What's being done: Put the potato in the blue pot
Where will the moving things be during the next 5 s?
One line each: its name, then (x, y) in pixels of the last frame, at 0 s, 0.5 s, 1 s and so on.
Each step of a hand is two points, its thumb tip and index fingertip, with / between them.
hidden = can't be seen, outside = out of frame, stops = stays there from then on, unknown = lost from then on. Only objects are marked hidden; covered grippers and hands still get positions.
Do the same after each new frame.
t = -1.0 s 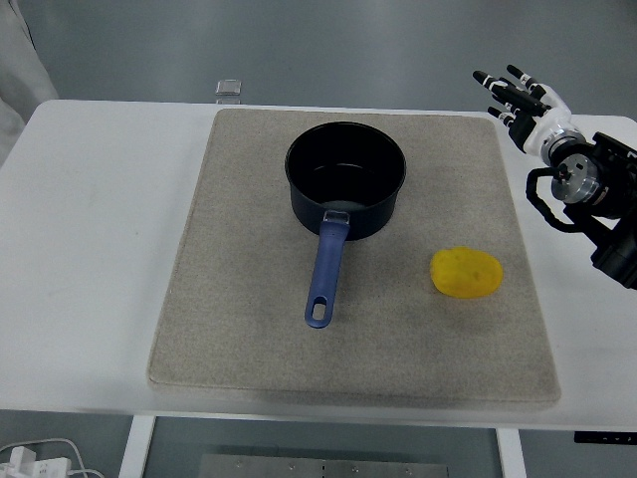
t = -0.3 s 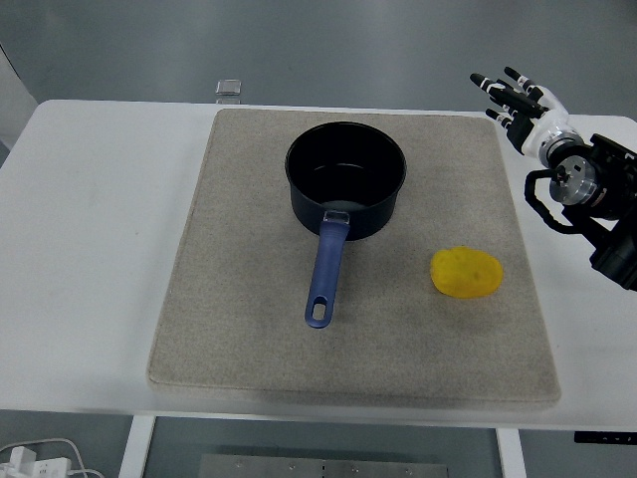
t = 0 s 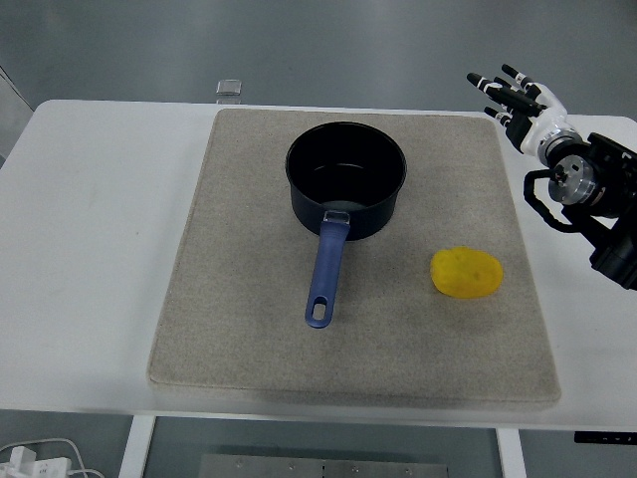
yellow potato: (466, 273) (466, 273) (466, 273) (466, 273) (466, 273) (466, 273) (466, 273) (469, 276) (471, 276) (474, 268) (491, 240)
black and white robot hand: (470, 77)/(505, 68) (476, 70)/(510, 61) (481, 59)/(520, 45) (482, 107)/(511, 49) (501, 220)/(499, 139) (490, 281)/(473, 200) (470, 302)/(451, 226) (471, 307)/(450, 246) (472, 306)/(453, 249) (475, 298)/(456, 242) (490, 270)/(473, 214)

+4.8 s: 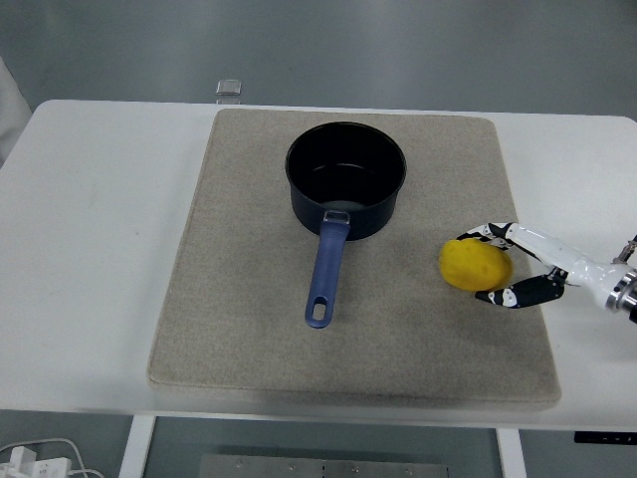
yellow potato: (476, 265) (508, 211) (538, 154) (482, 111) (356, 101) (343, 126) (331, 151) (333, 148) (339, 165) (340, 172) (339, 171)
black and white robot hand: (476, 295)/(457, 239) (506, 242)/(491, 185) (533, 186)/(523, 127) (478, 145)/(470, 83) (357, 133)/(345, 73) (345, 156)/(330, 100) (334, 179)/(318, 127) (336, 176)/(320, 125) (338, 176)/(325, 104) (378, 122)/(375, 46) (465, 98)/(494, 44)

